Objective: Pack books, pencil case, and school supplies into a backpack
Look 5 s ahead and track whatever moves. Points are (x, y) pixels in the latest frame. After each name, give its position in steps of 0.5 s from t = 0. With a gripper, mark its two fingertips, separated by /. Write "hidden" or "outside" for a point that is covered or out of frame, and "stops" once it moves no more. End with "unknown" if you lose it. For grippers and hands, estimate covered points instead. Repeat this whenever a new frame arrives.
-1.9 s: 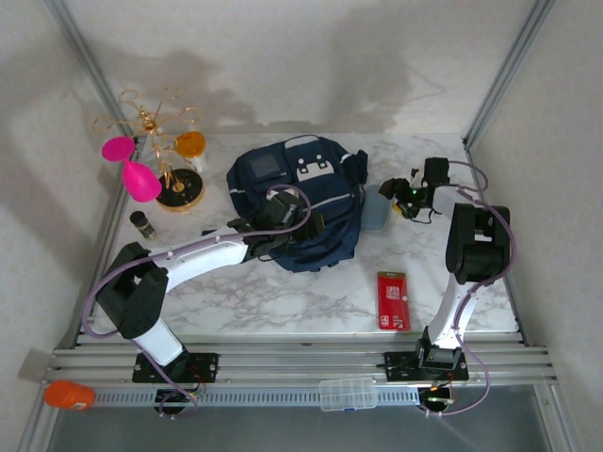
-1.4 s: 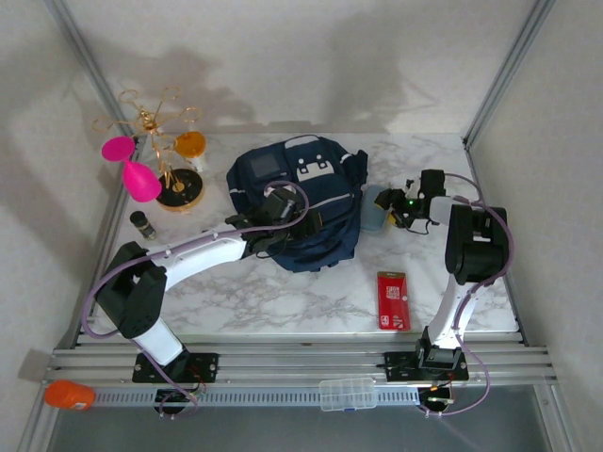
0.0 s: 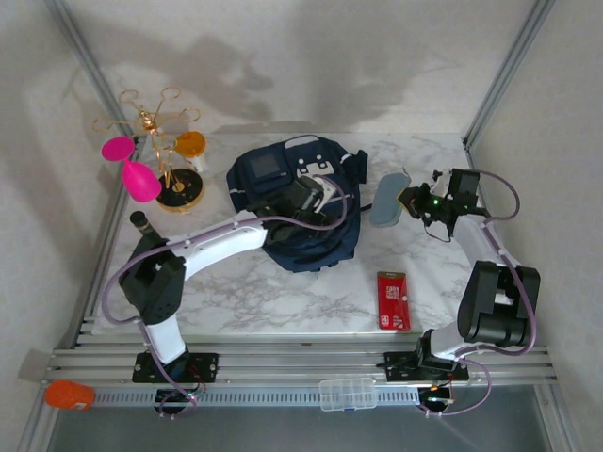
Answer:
light blue pencil case: (389, 199) (384, 207) (379, 211) (374, 214) (363, 214) (339, 204) hidden hidden hidden hidden hidden
left gripper: (329, 218)/(322, 235) (338, 225)/(332, 236) (330, 217)/(326, 223) (331, 207)/(327, 212) (338, 196)/(334, 201) (349, 182)/(345, 186) (348, 177)/(344, 180) (345, 171)/(341, 175) (347, 173)/(344, 177) (360, 184)/(356, 191) (337, 198)/(332, 211)
right gripper: (398, 197)/(403, 204) (392, 204)/(398, 211) (387, 208)/(393, 215) (383, 210)/(389, 218) (373, 210)/(378, 217) (346, 201)/(351, 208) (332, 202)/(337, 209) (320, 202)/(326, 210) (337, 194)/(345, 205) (374, 190)/(382, 201) (353, 209)/(358, 219)

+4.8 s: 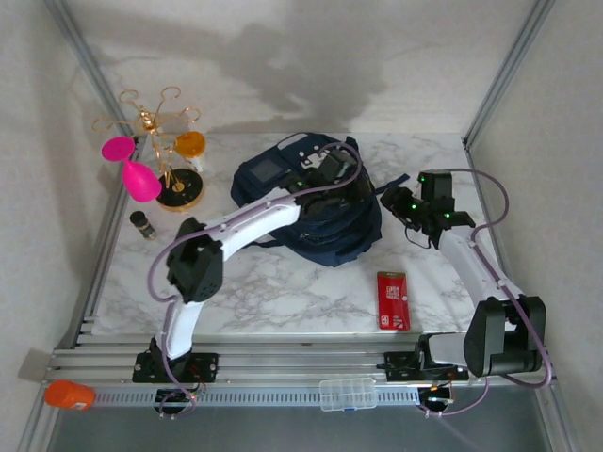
left gripper: (368, 189)/(362, 201) (291, 212)/(286, 226) (261, 213)/(257, 226) (263, 224)/(260, 234) (264, 227)/(261, 237) (265, 231)/(262, 239) (267, 234)/(264, 241) (277, 234)/(275, 240) (280, 233)/(278, 238) (287, 233)/(285, 239) (295, 233)/(292, 239)
right gripper: (381, 199)/(387, 207) (312, 224)/(315, 236) (263, 209)/(260, 224) (253, 213)/(254, 224) (255, 214)/(255, 224) (256, 214)/(257, 224) (266, 217)/(267, 227) (274, 217)/(275, 226) (282, 213)/(283, 222) (289, 216)/(290, 226) (296, 219)/(298, 229)

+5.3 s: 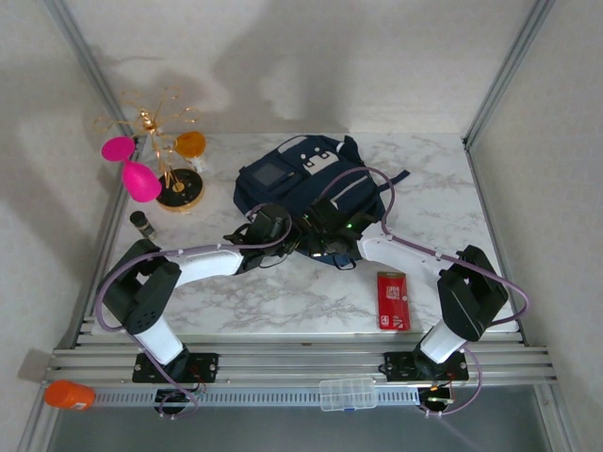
navy blue backpack: (311, 198) (305, 199) (298, 201) (295, 202) (293, 203) (290, 206) (281, 209) stops
left gripper: (300, 233)/(297, 239) (287, 226)/(285, 234) (275, 219)/(272, 228) (269, 220)/(266, 229) (265, 225)/(263, 233) (256, 228)/(253, 236) (251, 228)/(244, 242) (280, 236)/(270, 259) (284, 242)/(277, 259) (281, 242)/(275, 255) (267, 240)/(263, 250)
right gripper: (301, 221)/(302, 232) (299, 232)/(302, 243) (298, 242)/(302, 255) (301, 246)/(304, 259) (306, 245)/(309, 257) (306, 247)/(309, 258) (294, 255)/(297, 266) (294, 258)/(297, 269) (292, 257)/(296, 268) (295, 254)/(299, 265) (308, 242)/(311, 252)

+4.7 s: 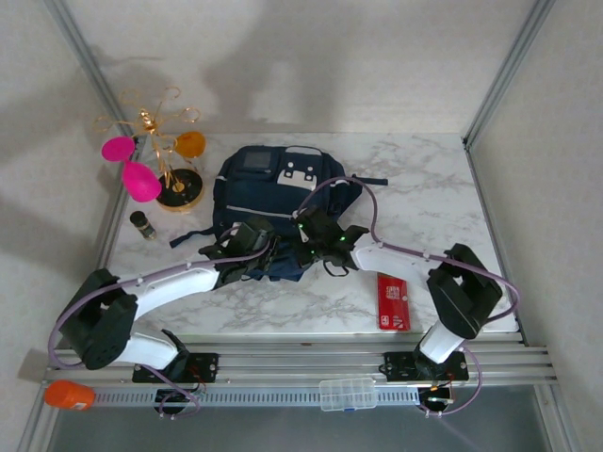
left gripper: (278, 241)/(273, 253) (260, 239)/(256, 248) (247, 241)/(243, 249) (249, 239)/(245, 247) (250, 236)/(246, 246) (251, 235)/(246, 245) (251, 235)/(247, 244) (251, 234)/(246, 244) (248, 233)/(244, 243) stops
right gripper: (297, 253)/(301, 264) (316, 234)/(318, 244) (330, 222)/(333, 231) (306, 230)/(311, 240) (301, 229)/(307, 240) (308, 225)/(314, 236) (315, 221)/(320, 231) (314, 215)/(318, 226) (300, 208)/(303, 218) (285, 201)/(287, 211) (290, 200)/(292, 210)

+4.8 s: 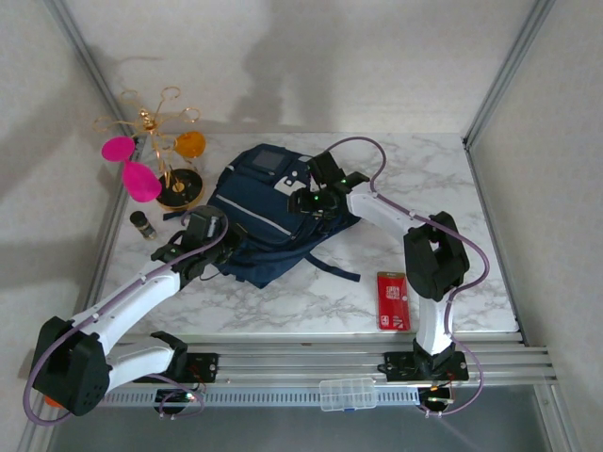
navy blue backpack: (276, 214) (277, 213) (278, 213) (300, 208) (318, 204) stops
left gripper: (246, 233)/(241, 242) (245, 238)/(241, 247) (250, 244)/(246, 251) (279, 227)/(276, 236) (306, 214)/(303, 223) (322, 215)/(317, 225) (328, 218)/(322, 226) (327, 218)/(321, 226) (326, 218)/(321, 225) (326, 218)/(321, 226) (316, 218)/(312, 225)
right gripper: (288, 201)/(290, 211) (292, 200)/(294, 209) (299, 197)/(301, 205) (312, 198)/(317, 206) (322, 199)/(329, 207) stops

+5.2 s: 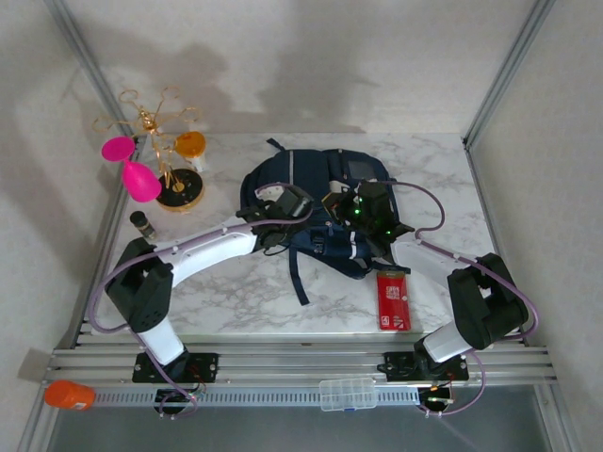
navy blue backpack: (318, 207) (320, 208) (322, 204) (322, 204) (322, 202) (307, 206) (302, 209) (304, 207) (307, 204) stops
left gripper: (310, 218)/(306, 225) (272, 218)/(269, 223) (286, 220)/(282, 230) (296, 218)/(289, 234) (292, 217)/(286, 229) (312, 235)/(308, 246) (321, 240)/(316, 251) (313, 236)/(309, 248) (301, 232)/(297, 244) (291, 228)/(288, 241) (295, 228)/(292, 241)
right gripper: (322, 201)/(329, 211) (325, 197)/(332, 206) (328, 194)/(334, 202) (328, 193)/(334, 201) (327, 190)/(334, 198) (326, 182)/(334, 190) (324, 193)/(337, 206) (328, 192)/(344, 206) (335, 188)/(351, 202) (337, 194)/(354, 209) (343, 201)/(351, 210)

